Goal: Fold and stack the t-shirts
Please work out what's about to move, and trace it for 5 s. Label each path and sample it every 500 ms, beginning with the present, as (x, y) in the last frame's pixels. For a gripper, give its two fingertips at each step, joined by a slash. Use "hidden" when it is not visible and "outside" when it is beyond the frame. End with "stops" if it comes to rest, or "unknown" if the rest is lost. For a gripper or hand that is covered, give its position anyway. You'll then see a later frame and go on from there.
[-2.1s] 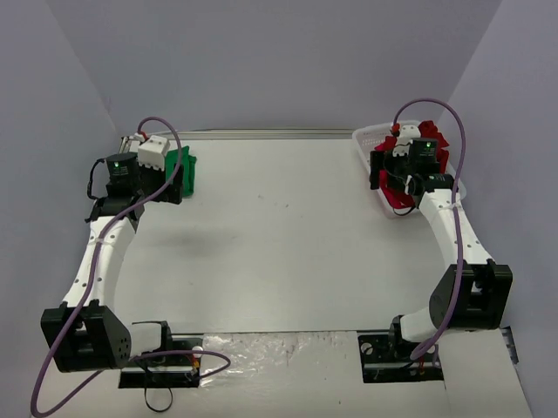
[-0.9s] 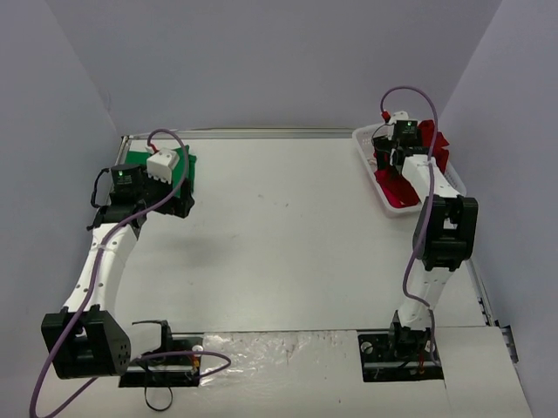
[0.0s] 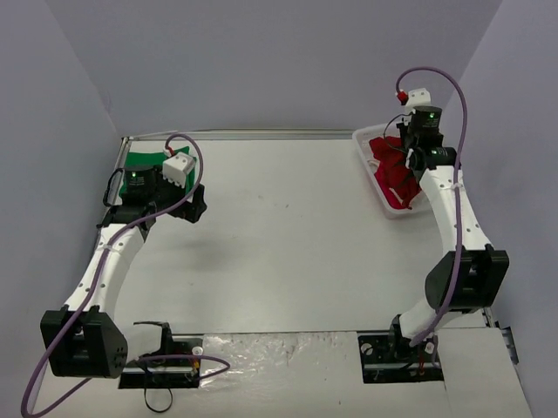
dark red t-shirt: (405, 163) (376, 160) (321, 214) (311, 237) (311, 237) (309, 235) (309, 236) (303, 214) (280, 197) (260, 228) (263, 230)
left gripper: (195, 221)/(202, 191) (193, 220)/(202, 192) (194, 223)/(203, 193) (199, 227)/(210, 195) (206, 230)/(216, 198) (239, 238)/(249, 211) (248, 238)/(254, 225) (232, 212)/(235, 209) (196, 183)/(200, 179) (198, 201)/(203, 197) (213, 203)/(217, 200)
right gripper: (405, 149)/(404, 144) (379, 138)/(376, 126) (345, 196)/(334, 164) (339, 224)/(328, 200) (333, 226)/(327, 220) (338, 211)/(333, 206) (343, 211)/(338, 207) (355, 194)/(350, 189) (366, 178)/(359, 163) (351, 205)/(338, 177) (297, 242)/(279, 224)

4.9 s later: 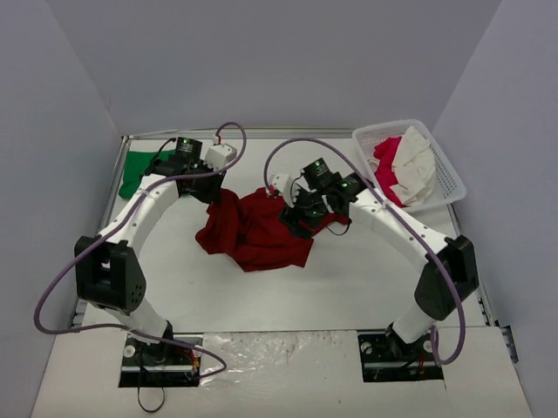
dark red t-shirt: (263, 230) (263, 230) (272, 223) (284, 219) (297, 216) stops
left gripper: (214, 203)/(218, 199) (209, 204)/(214, 200) (201, 198)/(205, 194) (231, 194)/(246, 179) (250, 199)/(272, 179) (217, 200)/(234, 178) (203, 204)/(216, 180) (201, 207)/(213, 183) (201, 211)/(213, 186) stops
right gripper: (302, 237)/(284, 219) (279, 260)/(258, 243) (297, 228)/(286, 219) (330, 217)/(324, 211) (348, 214)/(340, 206) (333, 220)/(317, 194) (305, 250)/(287, 229) (300, 260)/(280, 241) (296, 257)/(275, 237) (292, 248)/(272, 229) (290, 247)/(270, 229)

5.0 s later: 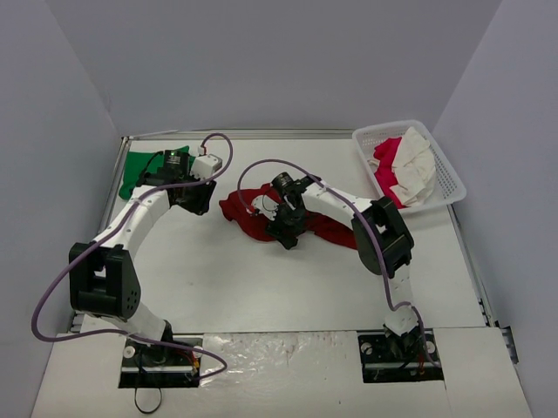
dark red t-shirt: (297, 215) (297, 215) (299, 210) (320, 217) (326, 219) (326, 220) (327, 220) (328, 221) (302, 219) (283, 219) (282, 231)
left gripper: (202, 214)/(214, 189) (203, 218)/(214, 193) (201, 217)/(212, 192) (204, 219)/(215, 193) (230, 234)/(249, 214) (249, 242)/(271, 229) (265, 229)/(275, 222) (272, 226)/(277, 222) (227, 211)/(231, 206) (195, 206)/(200, 201) (220, 207)/(225, 204)
right gripper: (289, 248)/(269, 229) (294, 237)/(285, 230) (312, 187)/(307, 182) (346, 186)/(341, 183) (356, 189)/(352, 186) (358, 191)/(354, 188) (358, 194)/(353, 190) (357, 197)/(353, 194) (363, 192)/(359, 188) (366, 199)/(362, 194) (368, 199)/(363, 195)

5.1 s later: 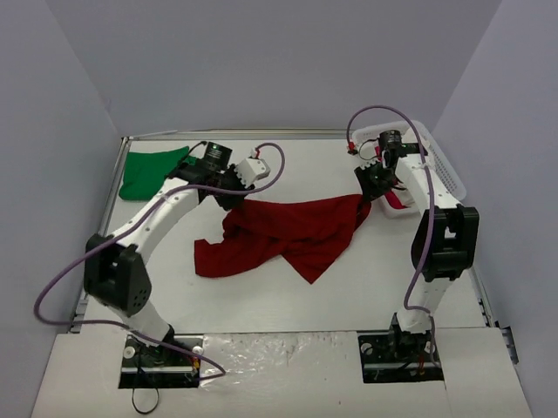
dark red t-shirt: (282, 235) (282, 238) (282, 238) (282, 238) (282, 238) (281, 237) (281, 237) (280, 237) (280, 237) (273, 235) (270, 205)
left gripper: (231, 208)/(236, 205) (231, 220)/(251, 201) (219, 230)/(236, 208) (223, 240)/(238, 221) (226, 235)/(233, 227) (220, 224)/(225, 219) (217, 224)/(222, 219) (213, 224)/(219, 220) (210, 224)/(215, 220) (195, 210)/(200, 206) (180, 163)/(185, 159)
right gripper: (368, 199)/(364, 194) (363, 204)/(351, 175) (362, 207)/(350, 178) (361, 212)/(348, 183) (358, 218)/(344, 189) (330, 255)/(309, 234) (329, 268)/(307, 248) (325, 266)/(308, 251) (322, 263)/(310, 253) (347, 219)/(341, 214) (384, 145)/(379, 139)

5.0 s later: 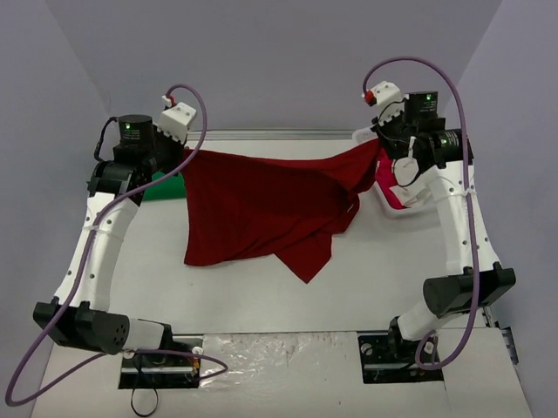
dark red t-shirt: (270, 205) (283, 209) (283, 222) (280, 230) (279, 241) stops
left gripper: (180, 163)/(185, 159) (131, 191)/(135, 185) (128, 185)/(132, 179) (182, 169)/(188, 162) (184, 181)/(202, 156) (178, 207)/(196, 182) (174, 221)/(190, 195) (173, 223)/(189, 197) stops
right gripper: (384, 145)/(379, 139) (436, 172)/(433, 165) (432, 151)/(429, 145) (378, 129)/(373, 121) (348, 161)/(334, 135) (344, 181)/(330, 154) (326, 172)/(314, 147) (320, 180)/(310, 155) (318, 184)/(308, 160) (314, 186)/(303, 162) (314, 184)/(303, 159)

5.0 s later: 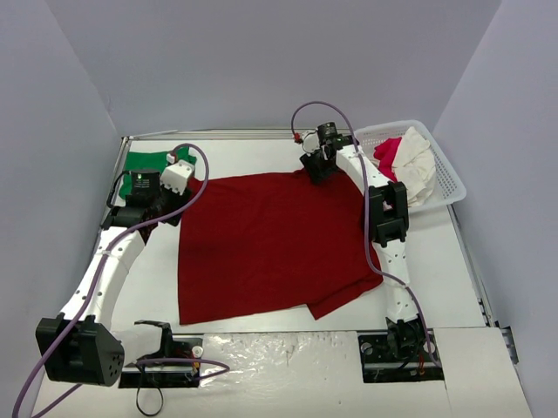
left gripper: (175, 226)/(189, 199) (175, 226)/(189, 200) (175, 226)/(189, 200) (175, 226)/(189, 200) (176, 227)/(189, 201) (176, 227)/(189, 201) (175, 226)/(188, 200) (175, 228)/(188, 201) (181, 228)/(194, 203) (191, 226)/(205, 205) (219, 238)/(232, 218)
right gripper: (314, 184)/(303, 159) (317, 179)/(304, 157) (319, 179)/(306, 159) (321, 178)/(314, 169) (325, 172)/(320, 166) (313, 172)/(309, 166) (301, 172)/(297, 166) (294, 177)/(291, 168) (298, 173)/(296, 164) (312, 163)/(308, 155) (334, 163)/(330, 154)

